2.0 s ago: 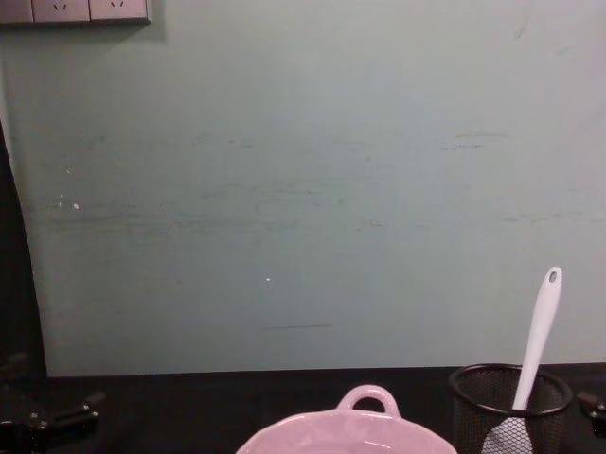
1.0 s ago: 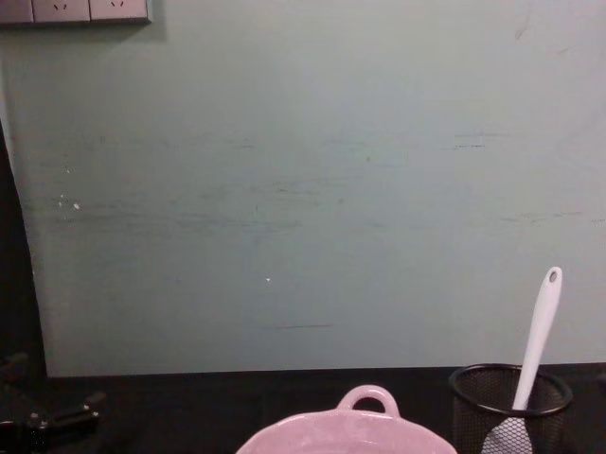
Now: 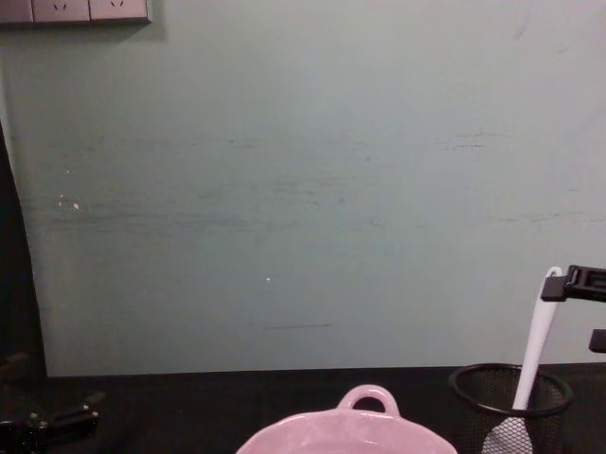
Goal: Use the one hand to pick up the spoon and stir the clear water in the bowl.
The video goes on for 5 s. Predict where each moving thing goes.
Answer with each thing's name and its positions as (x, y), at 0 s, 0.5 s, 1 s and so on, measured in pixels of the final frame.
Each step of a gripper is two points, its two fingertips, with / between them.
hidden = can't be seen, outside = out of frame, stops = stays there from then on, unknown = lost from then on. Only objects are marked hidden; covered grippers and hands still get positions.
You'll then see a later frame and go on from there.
white silicone spatula: (526, 384) (526, 384) (526, 384) (525, 384) (523, 382) (518, 338) (510, 231) (454, 204) (351, 293) (340, 357) (309, 386)
robot's right gripper: (546, 290)/(595, 336) (520, 293)/(568, 327) (517, 296)/(563, 328) (527, 302)/(552, 320) (541, 309)/(547, 314) (553, 272)/(559, 276) (582, 125)/(587, 127) (430, 74)/(435, 75) (347, 196)/(352, 194) (345, 272)/(351, 268) (295, 305)/(302, 301)

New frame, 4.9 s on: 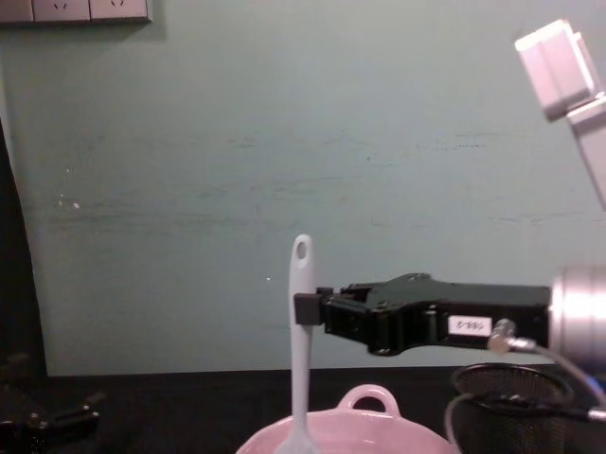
white silicone spatula: (300, 391) (343, 366) (371, 373) (315, 394) (339, 374) (380, 382) (303, 417) (352, 382) (370, 394) (323, 398) (351, 368)
robot's right gripper: (302, 306)/(308, 301) (324, 287)/(331, 282) (375, 285)/(382, 280) (314, 316)/(322, 312) (326, 298)/(333, 293) (379, 303)/(386, 297) (306, 326)/(313, 321) (340, 304)/(347, 299) (383, 309)/(390, 304) (316, 329)/(324, 324) (357, 292)/(365, 288)

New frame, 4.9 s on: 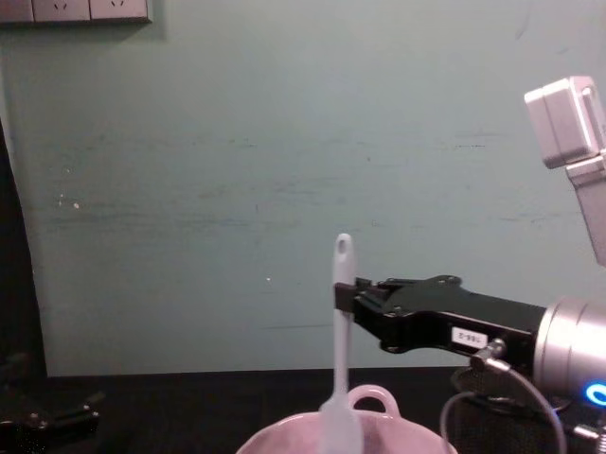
white silicone spatula: (341, 365) (390, 381) (335, 391) (306, 401) (318, 413) (329, 414) (347, 382) (381, 391) (329, 385) (312, 394) (320, 412)
robot's right gripper: (340, 293)/(348, 289) (389, 304)/(396, 299) (305, 327)/(313, 323) (333, 300)/(342, 297) (387, 312)/(395, 308) (315, 329)/(324, 324) (348, 303)/(356, 298) (388, 318)/(396, 314) (312, 321)/(321, 317) (348, 287)/(357, 283) (385, 316)/(393, 311)

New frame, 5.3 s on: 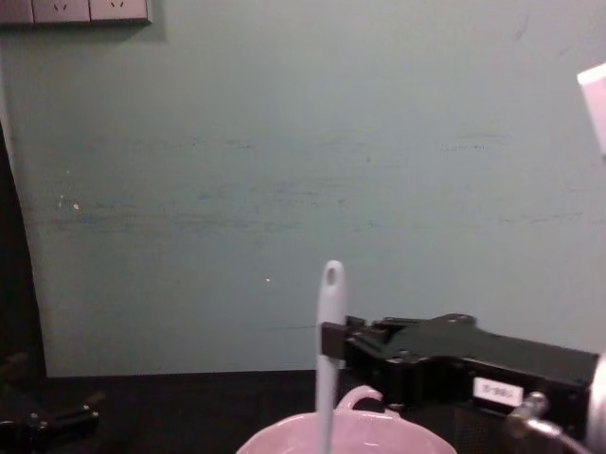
white silicone spatula: (325, 423) (318, 391) (376, 376) (335, 418) (302, 405) (345, 384) (374, 347) (442, 265) (520, 248) (539, 309) (532, 359)
robot's right gripper: (328, 335)/(337, 330) (312, 313)/(321, 309) (388, 302)/(397, 298) (356, 345)/(365, 341) (305, 326)/(314, 321) (353, 315)/(362, 311) (380, 274)/(389, 272) (465, 164)/(473, 166) (573, 157)/(580, 161) (576, 229)/(582, 233) (562, 289)/(568, 293)

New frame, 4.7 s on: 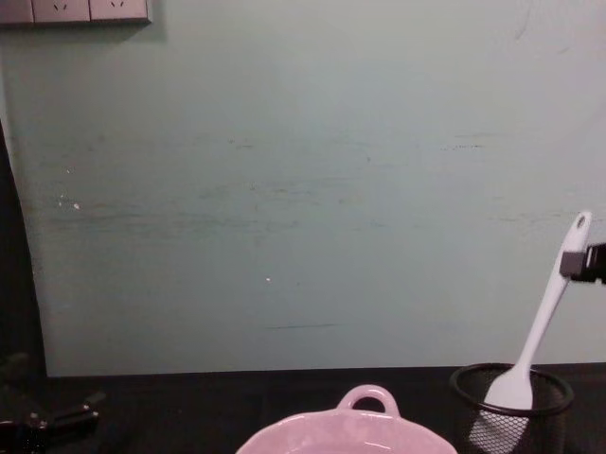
white silicone spatula: (534, 340) (531, 372) (530, 381) (526, 379) (521, 381) (517, 382) stops
robot's right gripper: (567, 264)/(574, 267) (560, 300)/(567, 303) (558, 312)/(564, 316) (554, 311)/(560, 314) (544, 303)/(550, 306) (539, 312)/(545, 315) (530, 310)/(547, 319) (518, 304)/(557, 323) (568, 313)/outside outside outside

